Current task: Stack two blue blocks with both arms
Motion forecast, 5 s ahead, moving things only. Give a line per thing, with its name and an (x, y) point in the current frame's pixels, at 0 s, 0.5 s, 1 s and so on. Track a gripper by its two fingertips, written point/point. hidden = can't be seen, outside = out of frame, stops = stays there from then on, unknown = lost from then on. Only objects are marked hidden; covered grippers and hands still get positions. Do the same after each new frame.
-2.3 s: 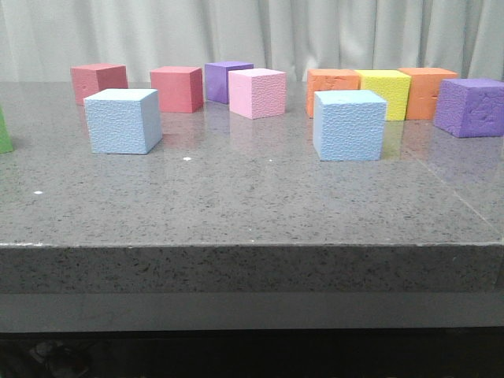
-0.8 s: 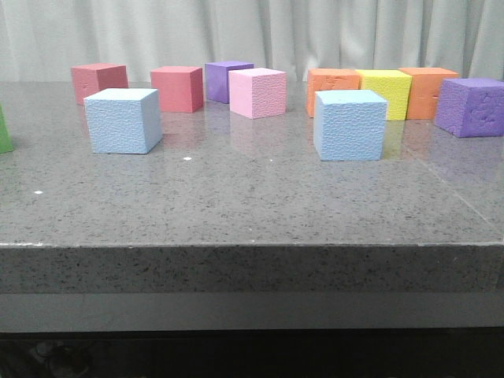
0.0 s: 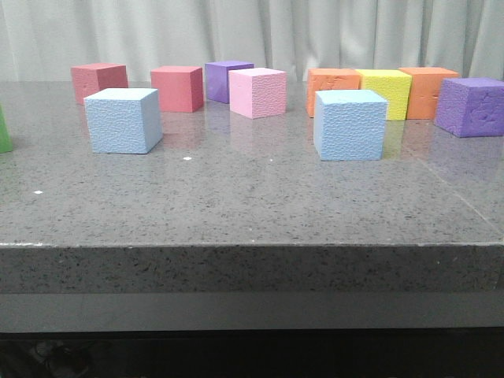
light blue foam block: (350, 125) (350, 125) (350, 125) (350, 125) (350, 125) (350, 125) (334, 124) (299, 120) (264, 117) (246, 118) (250, 124)
robot's right gripper: outside outside outside outside (337, 34)/(398, 43) (314, 82)/(370, 88) (315, 113)/(360, 117) (305, 101)/(350, 106) (219, 96)/(266, 98) (216, 102)/(271, 106) (220, 20)/(282, 26)

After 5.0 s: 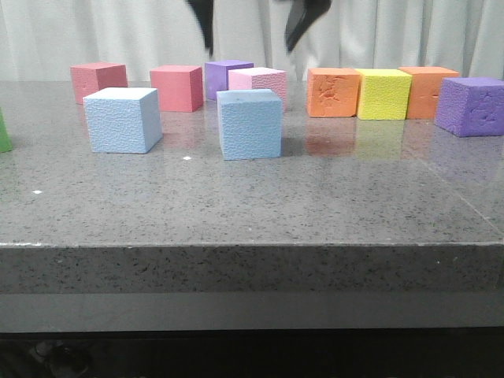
light blue foam block: (123, 120) (123, 120) (123, 120) (123, 120) (123, 120) (123, 120) (123, 120) (142, 104) (187, 67) (229, 33) (243, 53)
robot's left gripper: outside outside outside outside outside (72, 24)/(135, 27) (88, 86)/(146, 89) (108, 111)/(153, 111) (141, 61)/(183, 61) (211, 19)/(258, 16) (232, 52)/(279, 52)
robot's right gripper: (217, 32)/(278, 39) outside outside outside stops

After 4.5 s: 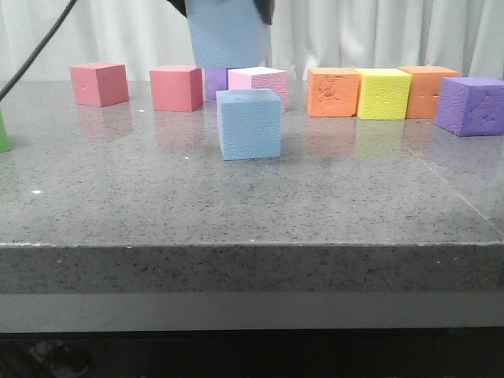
light blue foam block: (228, 32) (242, 52) (253, 68) stops
robot's left gripper: (209, 18)/(256, 15) (232, 53)/(279, 53) (222, 46)/(272, 45) (222, 33)/(285, 31) outside outside outside outside outside outside outside

